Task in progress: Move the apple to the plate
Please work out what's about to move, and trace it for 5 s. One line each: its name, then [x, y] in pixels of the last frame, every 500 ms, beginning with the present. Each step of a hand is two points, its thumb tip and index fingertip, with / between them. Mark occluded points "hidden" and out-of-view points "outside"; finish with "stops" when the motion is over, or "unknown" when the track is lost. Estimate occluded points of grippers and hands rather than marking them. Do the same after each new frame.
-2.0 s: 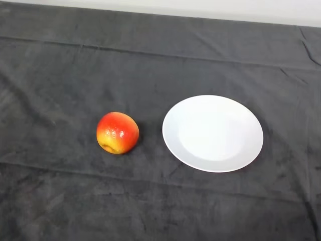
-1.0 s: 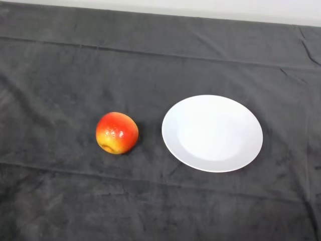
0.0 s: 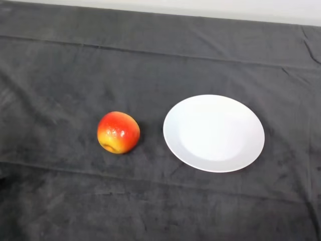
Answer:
red and yellow apple: [117, 134] [117, 134] [117, 134] [117, 134] [117, 134] [115, 134] [116, 132] [126, 131] [135, 102] [153, 107] [182, 115]
black robot hand: [7, 176]/[0, 108] [30, 162]/[0, 88] [58, 166]/[0, 83] [85, 169]/[10, 79] [107, 174]/[45, 85] [129, 160]/[80, 65] [146, 160]/[111, 81] [153, 148]/[148, 106] [162, 122]/[157, 76] [180, 128]/[178, 81] [207, 137]/[208, 92]

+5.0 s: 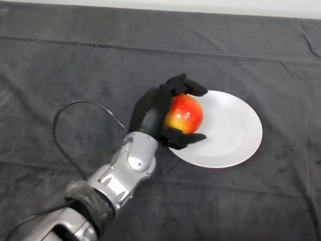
red and yellow apple: [182, 115] [198, 133] [204, 132] [187, 128] [184, 128] [185, 122] [193, 103] [205, 106] [197, 103] [198, 112] [190, 115]
black robot hand: [207, 137]/[208, 92] [220, 157]/[225, 113] [224, 162]/[223, 86] [204, 157]/[194, 61] [157, 108]/[117, 0] [89, 113]/[7, 9] [22, 126]/[0, 38] outside outside outside outside

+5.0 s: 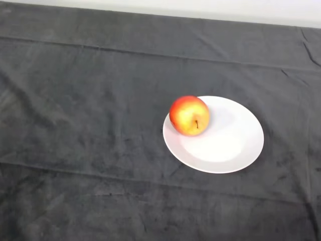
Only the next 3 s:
red and yellow apple: [190, 115] [193, 107] [197, 112] [188, 115] [196, 109] [192, 114] [195, 110]

